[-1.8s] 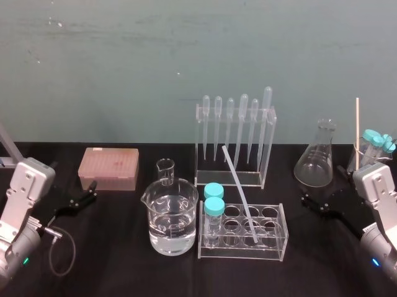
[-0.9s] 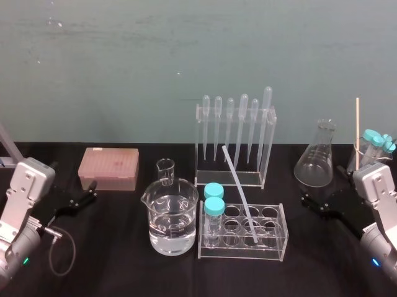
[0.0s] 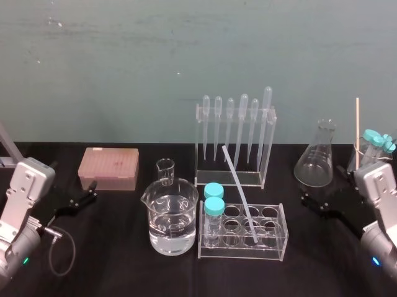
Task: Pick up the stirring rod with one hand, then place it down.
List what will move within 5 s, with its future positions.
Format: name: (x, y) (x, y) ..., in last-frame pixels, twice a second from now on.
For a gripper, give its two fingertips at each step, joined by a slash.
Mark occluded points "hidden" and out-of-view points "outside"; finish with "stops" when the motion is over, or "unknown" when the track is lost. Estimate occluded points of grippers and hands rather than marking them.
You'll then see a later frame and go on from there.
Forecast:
translucent white stirring rod: (241, 194) (241, 194) (241, 194) (241, 194) (241, 194) (241, 193) (243, 186) (244, 179) (255, 144) (260, 133) (264, 128)
robot's right gripper: (301, 185)/(335, 168) (254, 168)/(282, 154) (222, 168)/(249, 154) (210, 169)/(236, 156) (211, 168)/(235, 156) (219, 164)/(230, 158) (225, 162)/(227, 161) (230, 148)/(233, 147) (250, 117)/(253, 115) (262, 88)/(265, 87) (265, 90)/(268, 88)

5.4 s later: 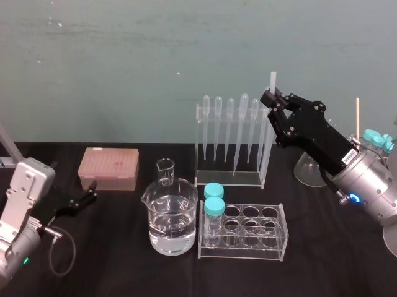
translucent white stirring rod: (267, 125) (267, 126) (267, 127) (267, 129) (266, 130) (264, 132) (262, 138) (259, 160) (253, 171) (250, 179) (250, 188)
robot's right gripper: (264, 92)/(267, 90) (264, 93)/(266, 91) (264, 94)/(266, 92) (263, 96)/(266, 94) (262, 97)/(265, 95) (260, 99)/(263, 97) (257, 103)/(260, 101) (254, 133)/(256, 131) (245, 143)/(248, 141) (241, 150)/(244, 148) (243, 161)/(245, 159)

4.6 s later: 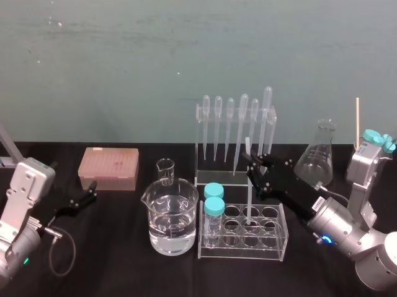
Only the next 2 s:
translucent white stirring rod: (249, 181) (251, 189) (247, 191) (244, 193) (240, 196)
robot's right gripper: (242, 153)/(244, 151) (243, 162)/(245, 160) (242, 162)/(245, 159) (234, 165)/(249, 153) (243, 161)/(270, 144)

